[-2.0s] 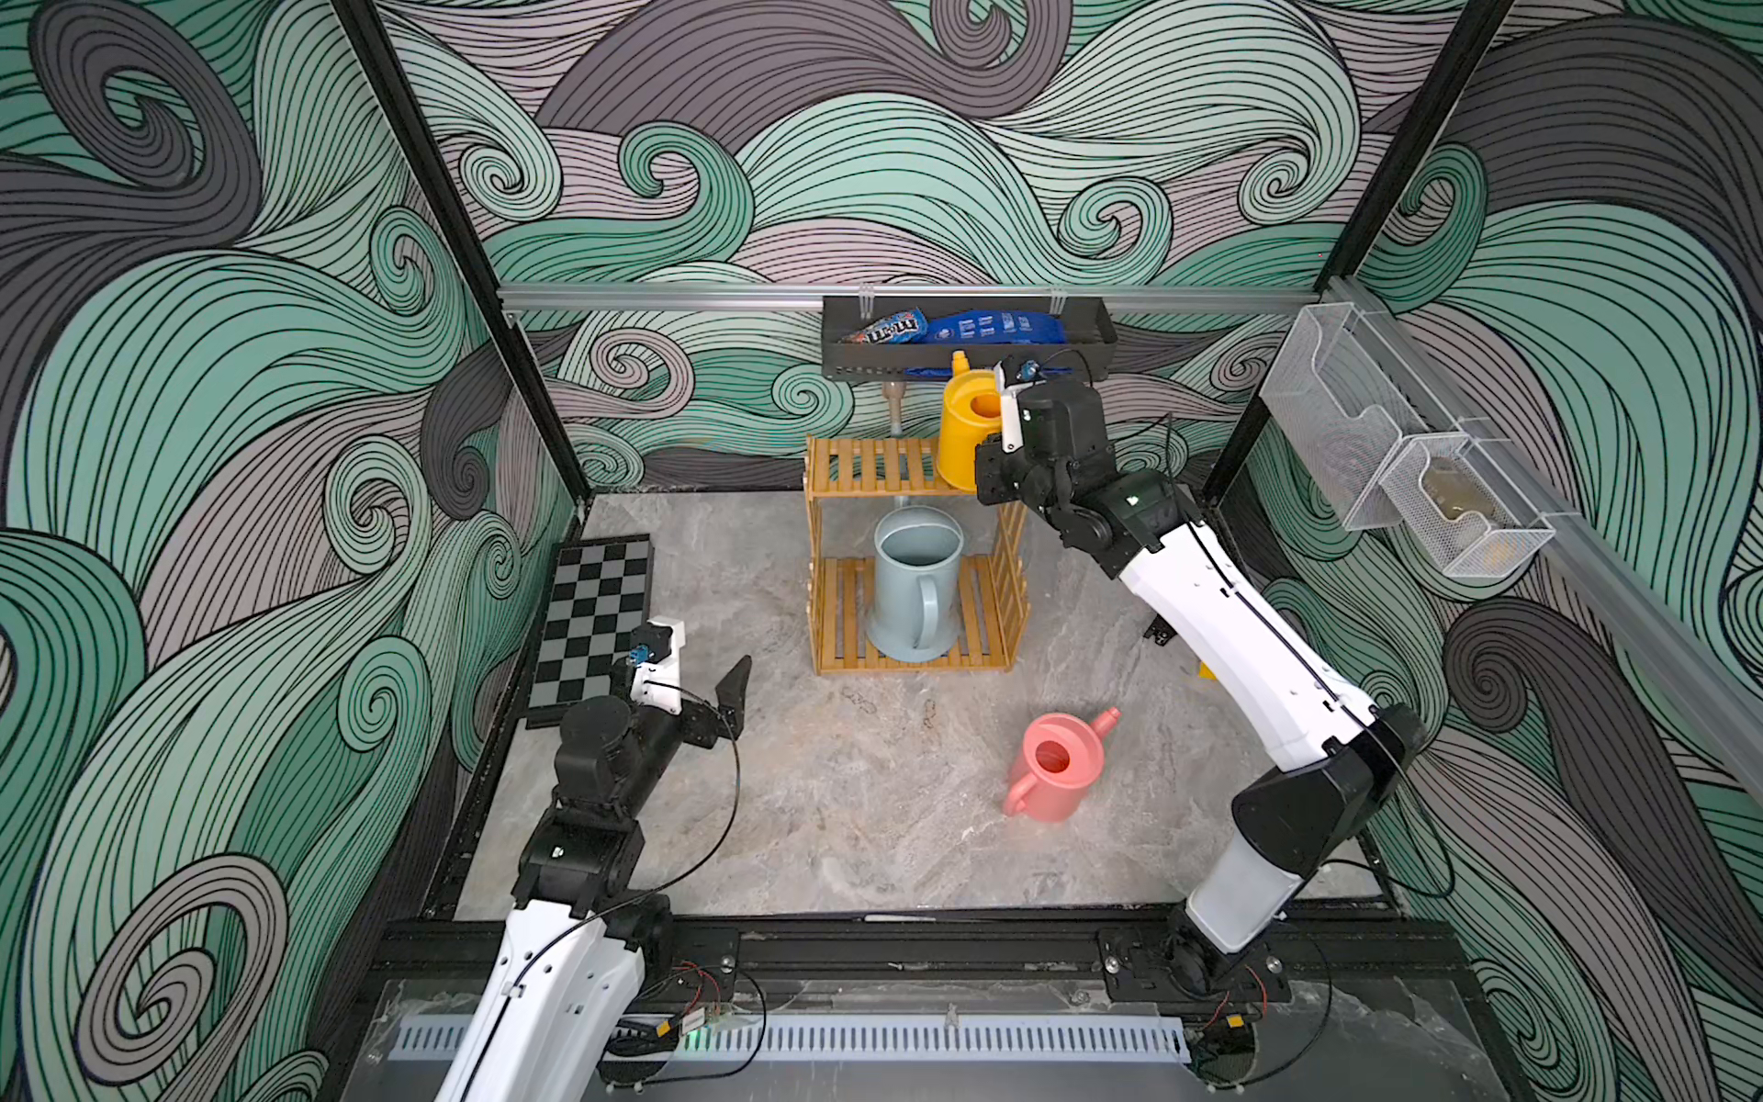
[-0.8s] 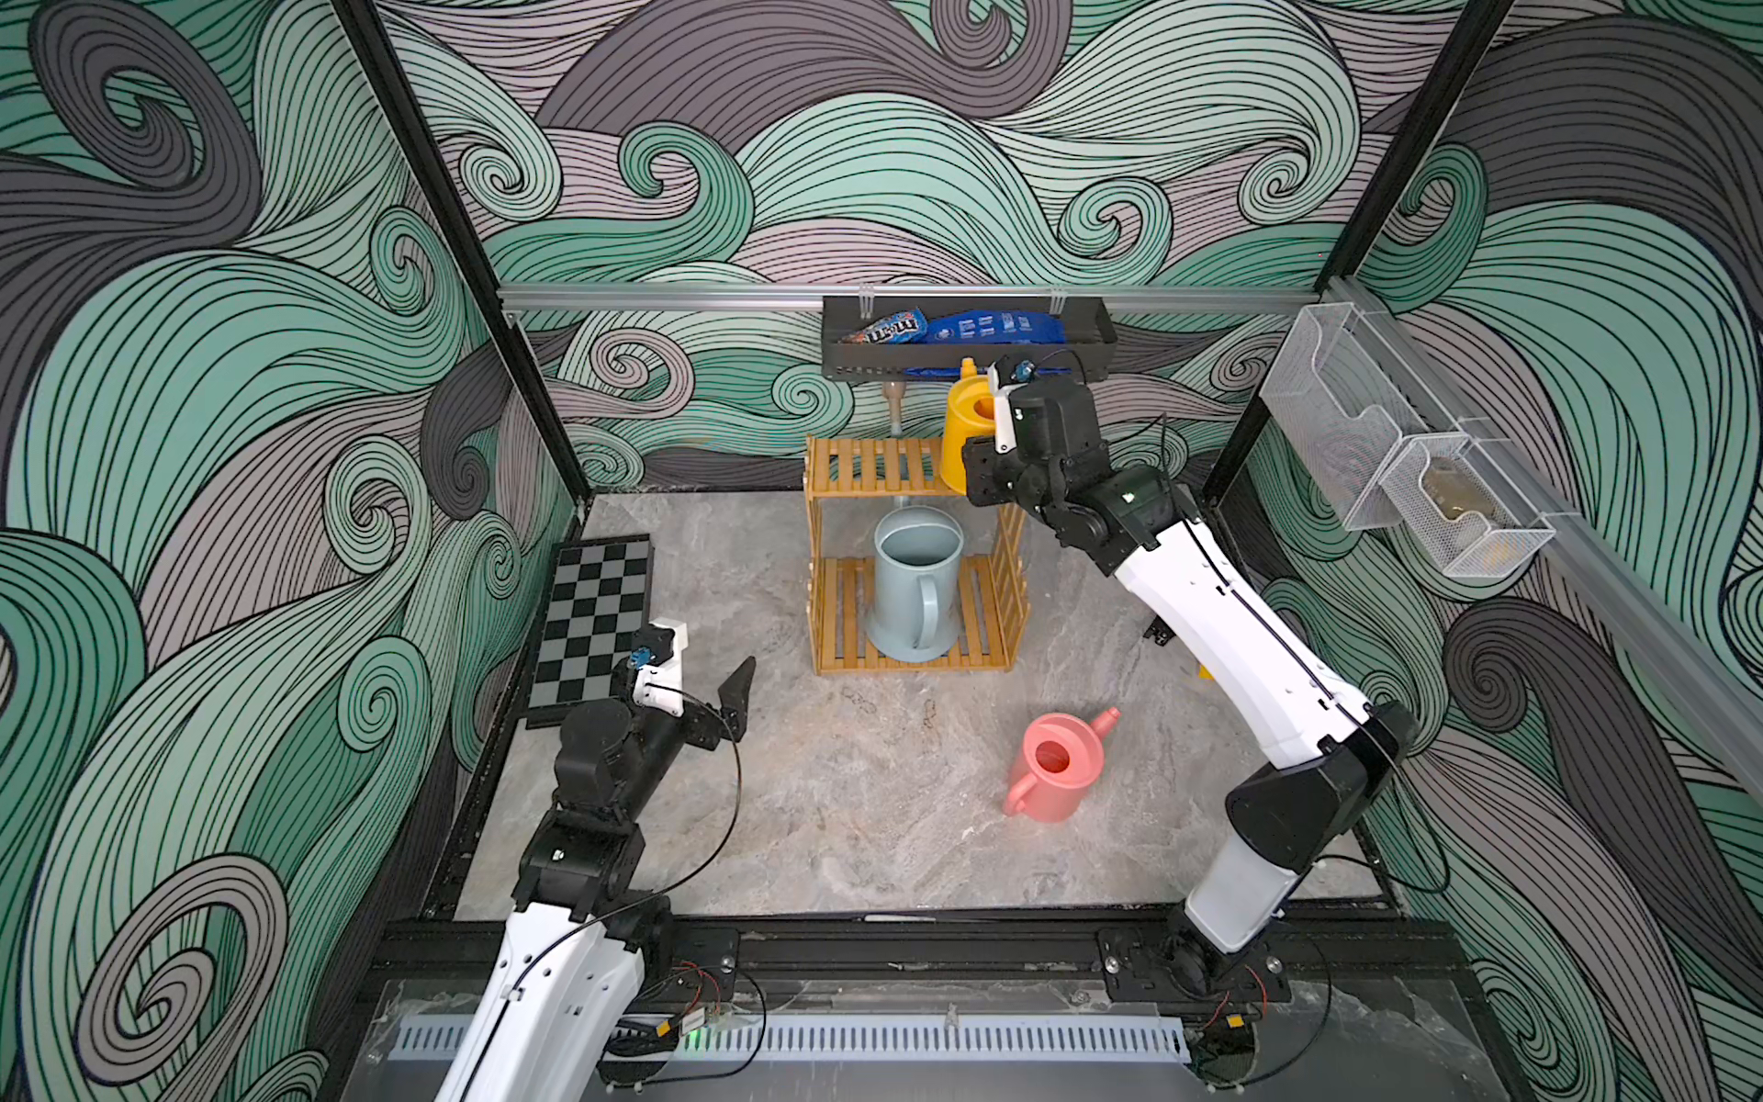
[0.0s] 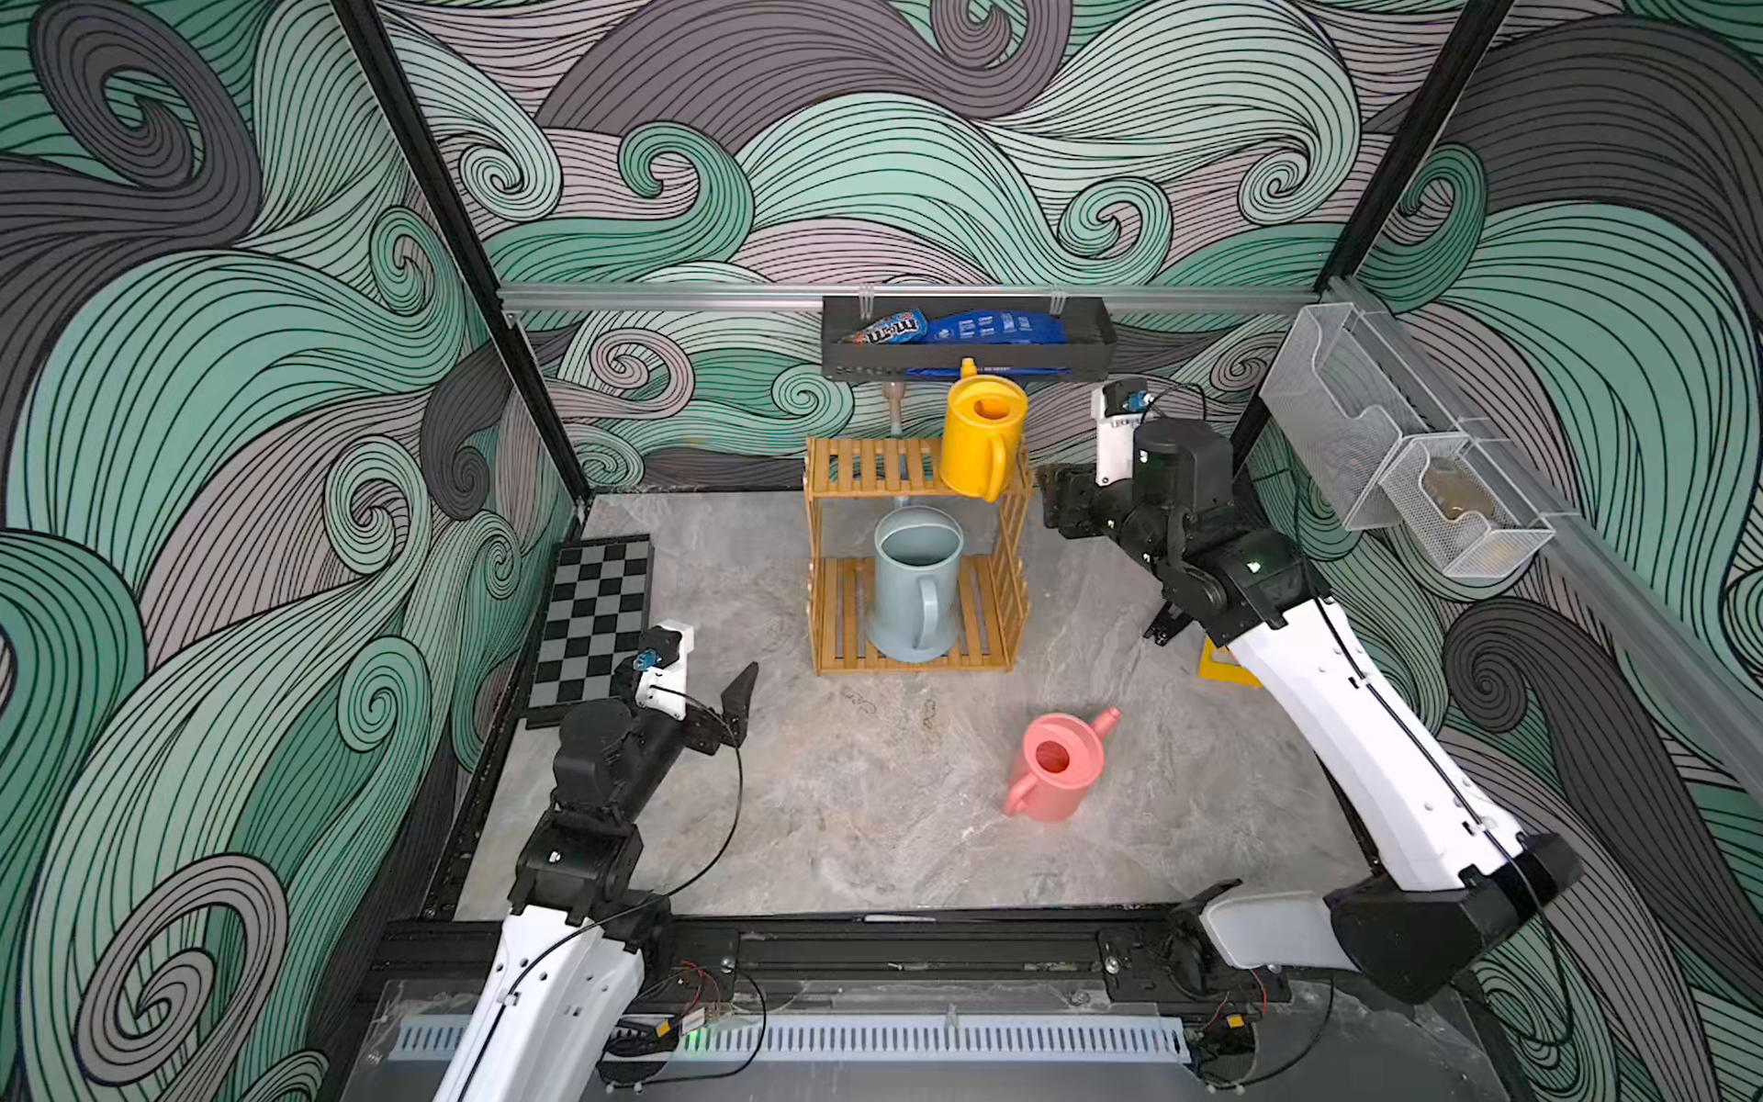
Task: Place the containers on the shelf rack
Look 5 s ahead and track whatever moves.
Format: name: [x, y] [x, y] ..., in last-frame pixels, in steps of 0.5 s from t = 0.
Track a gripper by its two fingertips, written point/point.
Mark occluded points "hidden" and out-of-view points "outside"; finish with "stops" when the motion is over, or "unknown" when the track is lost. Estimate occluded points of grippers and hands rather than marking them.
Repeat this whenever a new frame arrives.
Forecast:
robot's left gripper: [683, 644]/[755, 666] [728, 636]/[792, 681] [836, 685]/[866, 764] [914, 755]/[908, 847] [957, 771]/[962, 862] [972, 775]/[999, 856] [1006, 770]/[1035, 831] [1008, 761]/[1032, 801] [1024, 770]/[1032, 782] [1024, 774]/[1032, 788] [997, 806]/[1003, 821]
robot's right gripper: [1043, 471]/[1100, 466] [1062, 533]/[1137, 524] [1085, 590]/[1164, 579] [1105, 632]/[1186, 620] [1133, 642]/[1220, 634] stops

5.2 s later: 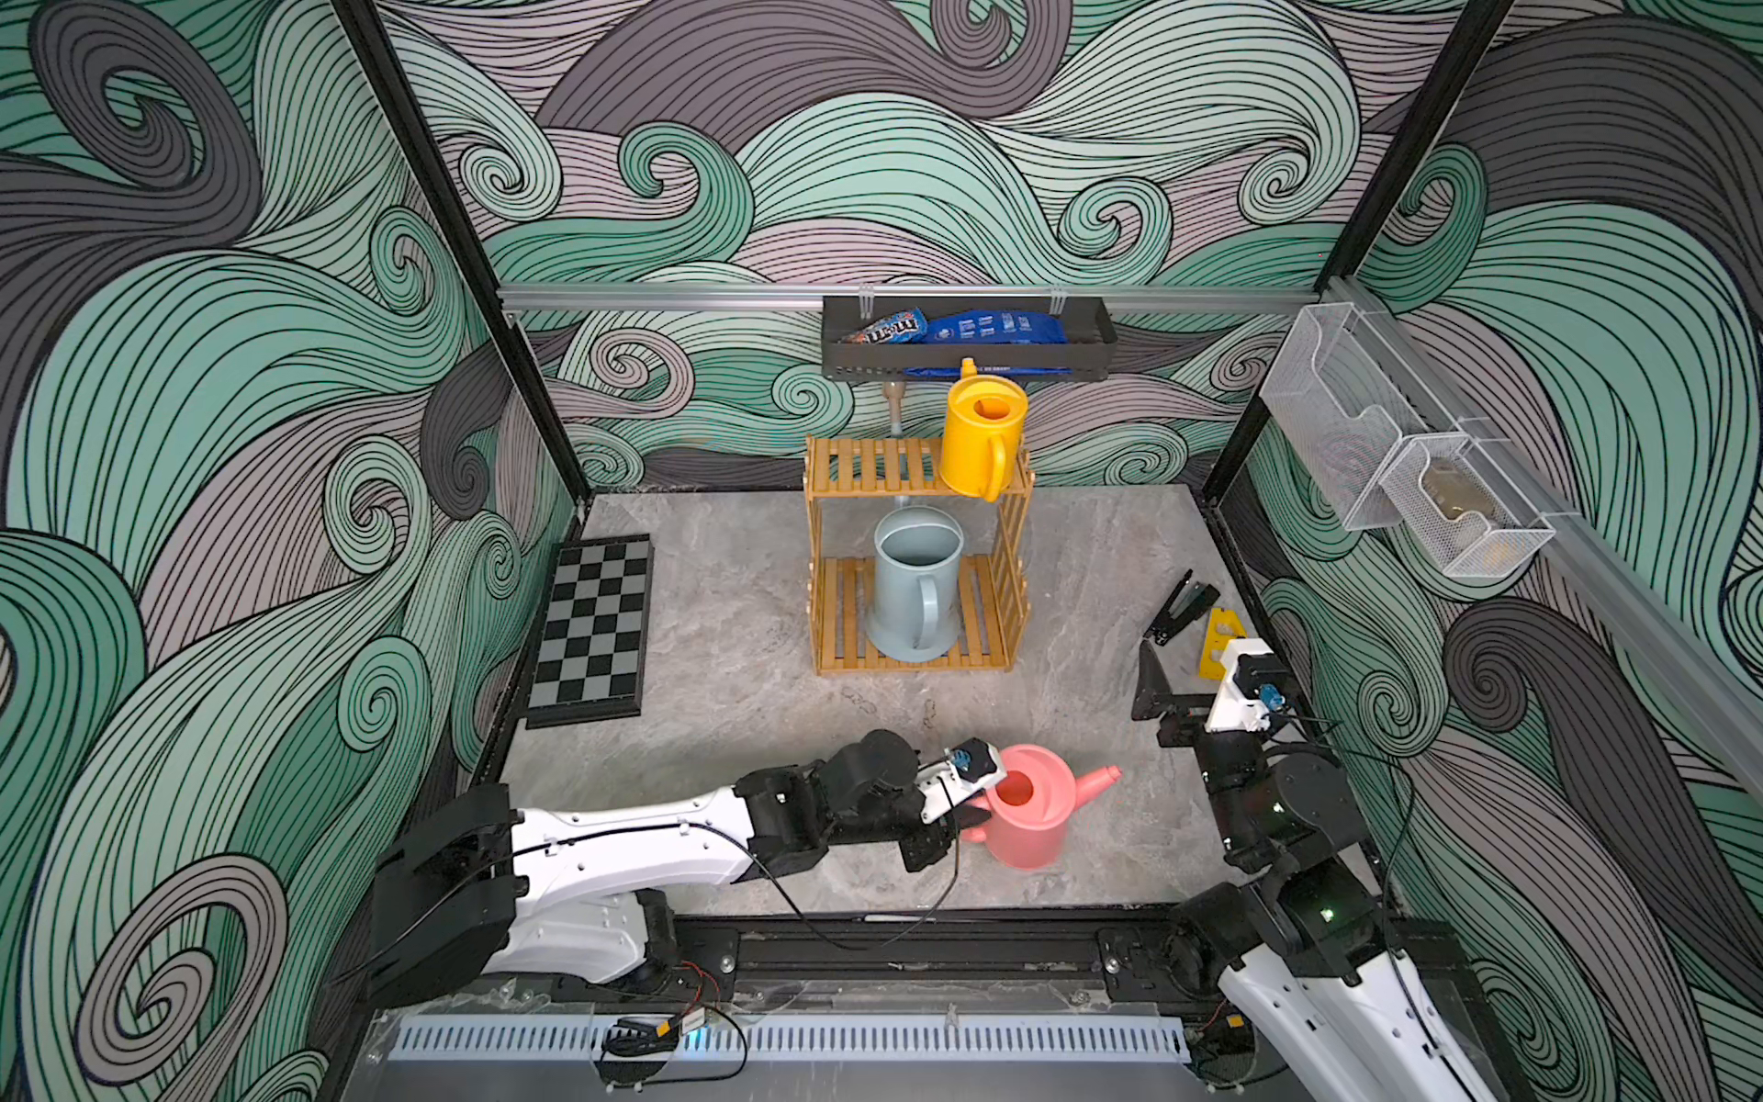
pink watering can: [1030, 804] [950, 703] [924, 609] [884, 501] [871, 438] [818, 402] [826, 413] [870, 426] stops
robot's left gripper: [978, 795]/[984, 810] [902, 707]/[910, 718] [878, 637]/[886, 647] [835, 526]/[848, 532] [829, 459]/[843, 463] [784, 429]/[800, 430] [800, 436]/[816, 438] [846, 445]/[861, 446] stops

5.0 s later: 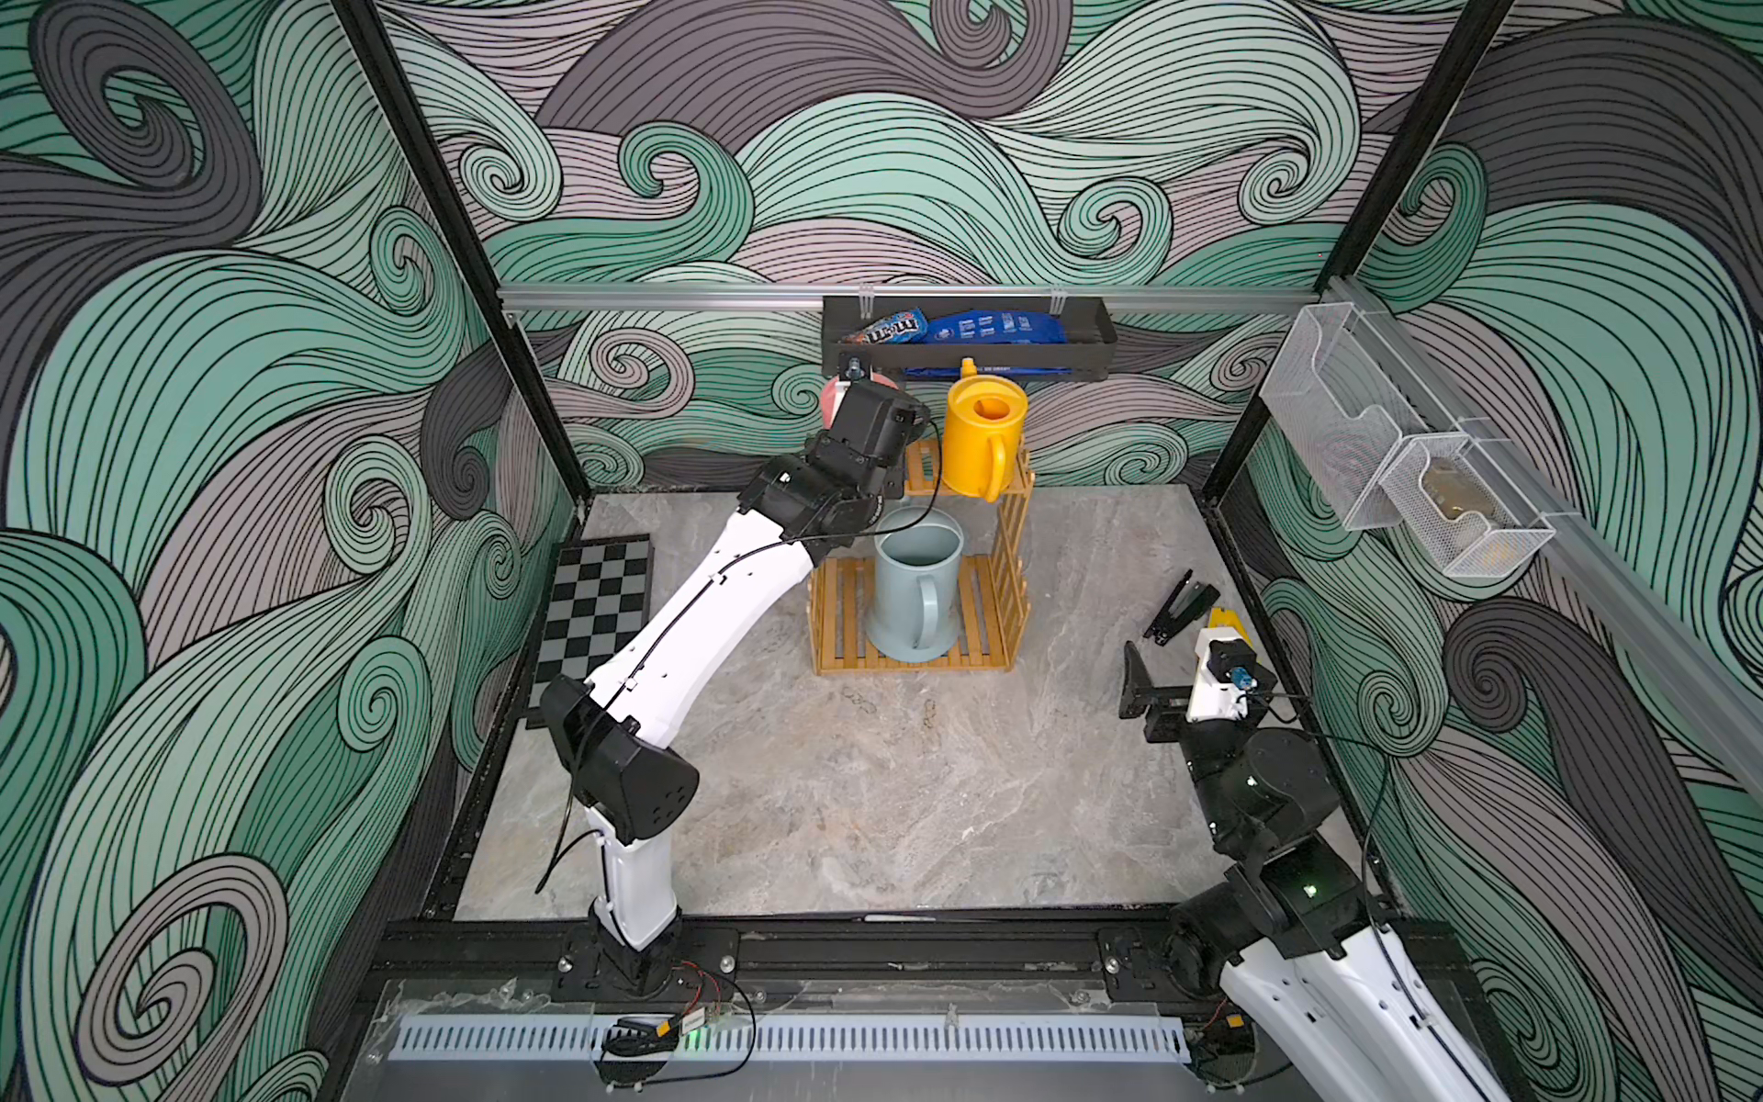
robot's left gripper: [845, 445]/[866, 445] [827, 444]/[877, 443] [780, 438]/[845, 442] [637, 474]/[724, 467] [596, 568]/[675, 555] [637, 623]/[707, 615] [655, 634]/[723, 634] stops
robot's right gripper: [1127, 644]/[1215, 639] [1127, 644]/[1215, 639] [1125, 644]/[1213, 638] [1106, 648]/[1189, 637] [1083, 631]/[1162, 616] [1084, 622]/[1160, 613] [1098, 626]/[1173, 628] [1118, 614]/[1191, 625] [1104, 622]/[1174, 629] [1092, 620]/[1161, 621] [1090, 621]/[1159, 621]

